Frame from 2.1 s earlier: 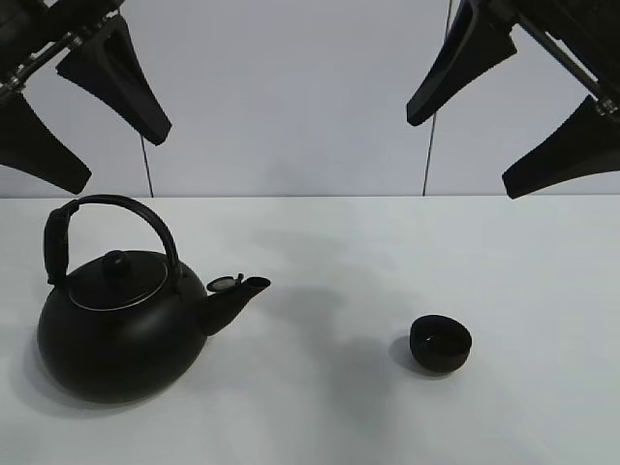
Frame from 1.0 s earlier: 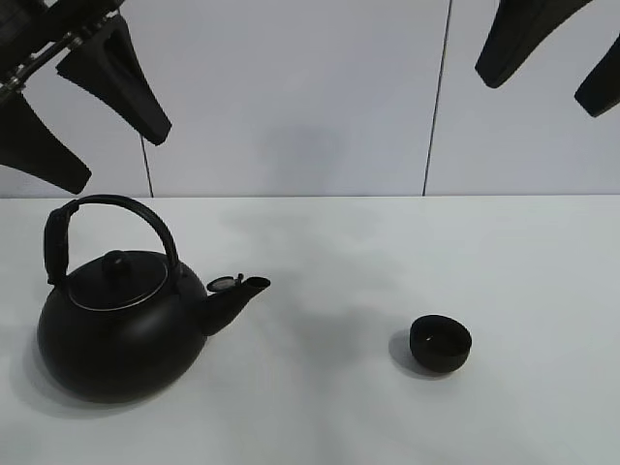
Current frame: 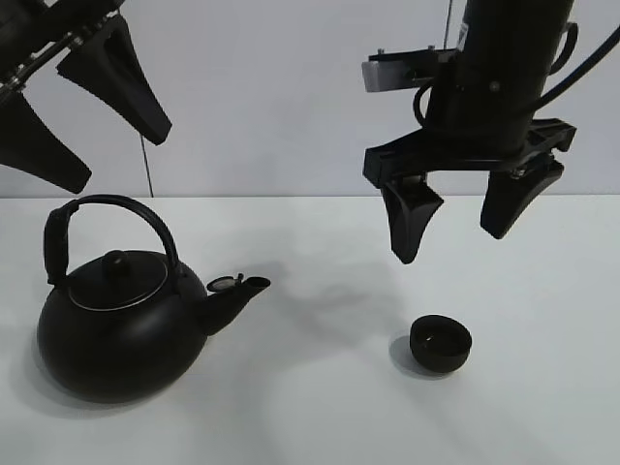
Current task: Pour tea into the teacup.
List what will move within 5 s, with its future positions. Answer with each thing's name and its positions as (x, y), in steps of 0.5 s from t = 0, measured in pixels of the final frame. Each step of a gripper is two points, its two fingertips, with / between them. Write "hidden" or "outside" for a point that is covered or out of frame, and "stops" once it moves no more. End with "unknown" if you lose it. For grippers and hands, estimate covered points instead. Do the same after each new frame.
small black teacup: (440, 344) (440, 344) (440, 344) (440, 344) (433, 326) (418, 310) (371, 298) (336, 287) (328, 309) (331, 321) (325, 316)
right gripper: (405, 261)/(494, 235) (395, 295)/(481, 271) (386, 330)/(469, 307) (376, 365)/(456, 343) (384, 345)/(451, 327) (381, 324)/(438, 312) (335, 309)/(392, 305) (301, 296)/(361, 296) (297, 319)/(356, 318) (299, 331)/(359, 330) (294, 325)/(354, 324)

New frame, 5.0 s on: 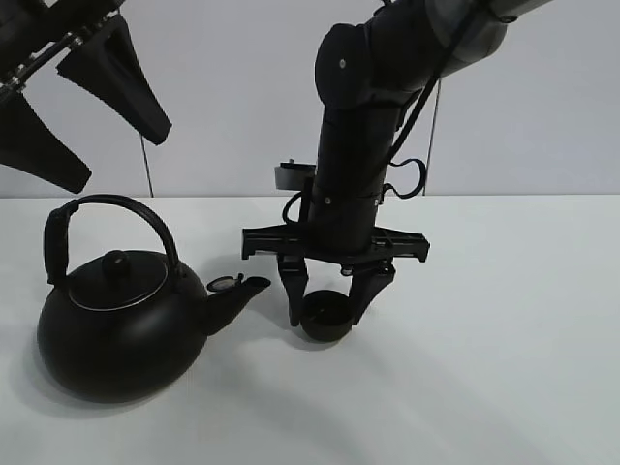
right gripper: (294, 325)/(354, 324) (294, 323)/(353, 322) (293, 322)/(352, 321) (291, 320)/(354, 318) (287, 317)/(358, 314) (283, 312)/(363, 309) (291, 264)/(372, 261) (322, 186)/(405, 184) (375, 137)/(462, 136) (413, 154)/(504, 158) (493, 170)/(591, 183)

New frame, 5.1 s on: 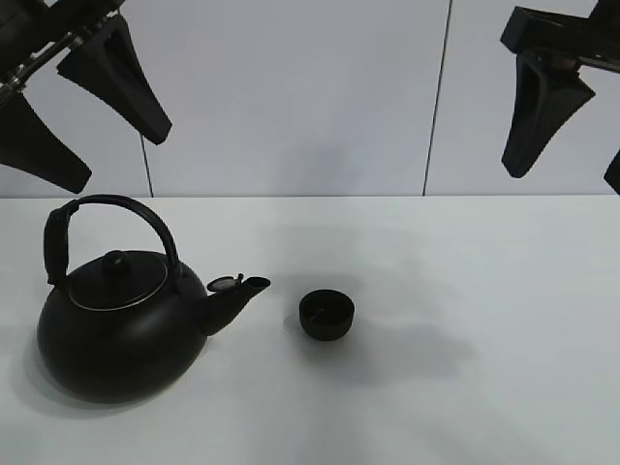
left gripper: (163, 136)/(83, 184) (163, 136)/(83, 184) (163, 135)/(84, 184) (164, 135)/(84, 183) (141, 88)/(64, 130) (106, 16)/(32, 47) outside (18, 156)/(0, 148) (52, 181)/(1, 177) (79, 223)/(7, 204) (97, 254)/(12, 227)
right gripper: (514, 174)/(614, 189) (506, 171)/(608, 191) (496, 165)/(598, 190) (486, 159)/(589, 189) (483, 157)/(585, 189) (483, 157)/(586, 189) (482, 154)/(583, 186) (483, 155)/(585, 186) (480, 150)/(581, 181) stops

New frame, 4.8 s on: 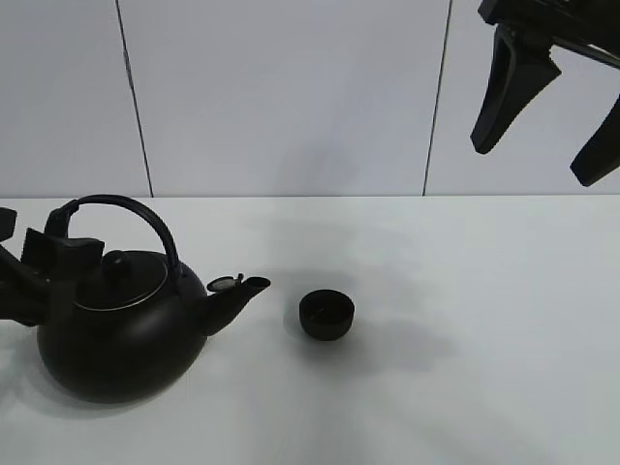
black teapot: (131, 312) (131, 312) (131, 312) (131, 312) (131, 312) (131, 312) (131, 312) (143, 310) (145, 303) (169, 266) (193, 238)
left gripper: (97, 252)/(12, 223) (98, 259)/(12, 237) (90, 241)/(2, 228) (105, 235)/(26, 219) (96, 238)/(45, 224) (81, 234)/(60, 230) (81, 234)/(60, 230) (92, 234)/(72, 227) (96, 223)/(76, 216) (124, 188)/(103, 180) (149, 161)/(130, 154)

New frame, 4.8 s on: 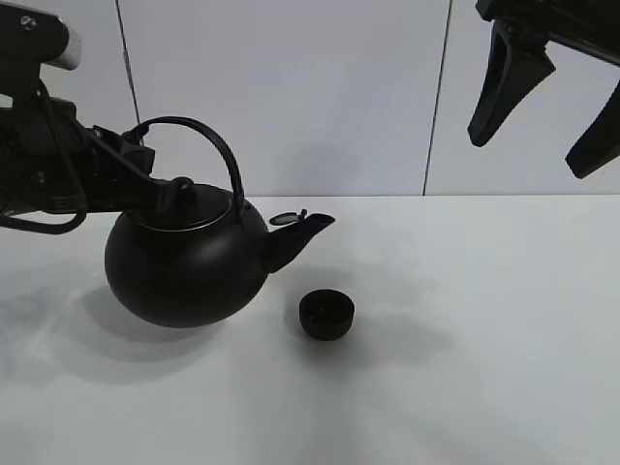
black teapot: (195, 237) (191, 238) (187, 239) (195, 224) (203, 225) (202, 238) (200, 248) stops
left gripper: (151, 160)/(132, 152) (145, 164)/(127, 156) (140, 168)/(121, 160) (144, 153)/(126, 145) (161, 149)/(142, 141) (166, 160)/(146, 151) (157, 175)/(140, 166) (166, 172)/(148, 163) (171, 172)/(153, 163) (179, 169)/(161, 159) (185, 166)/(167, 156)
right gripper: (477, 142)/(575, 172) (476, 141)/(574, 171) (475, 139)/(573, 169) (474, 138)/(572, 168) (474, 138)/(572, 168) (473, 136)/(571, 166) (473, 135)/(570, 166) stops

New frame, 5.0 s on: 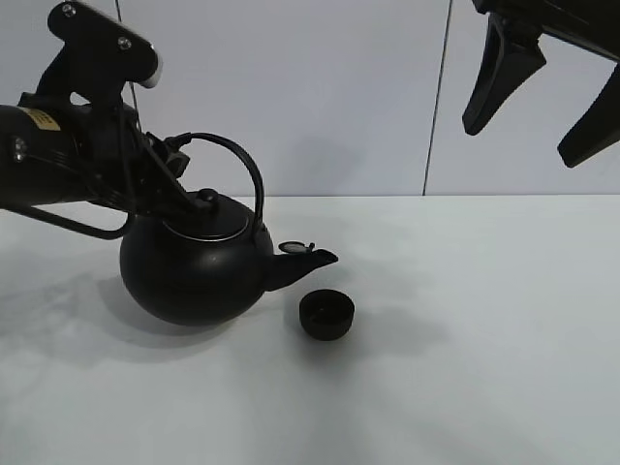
black teapot: (201, 246) (198, 249) (198, 247) (198, 244) (198, 244) (197, 244) (197, 244) (197, 244) (204, 241) (214, 229) (198, 240)
left gripper: (185, 166)/(168, 156) (185, 167)/(168, 158) (187, 165)/(170, 155) (190, 162)/(172, 153) (191, 161)/(173, 152) (191, 162)/(173, 152) (191, 162)/(173, 152) (191, 162)/(173, 152) (191, 160)/(173, 150) (185, 152)/(167, 143) (161, 162)/(143, 154)

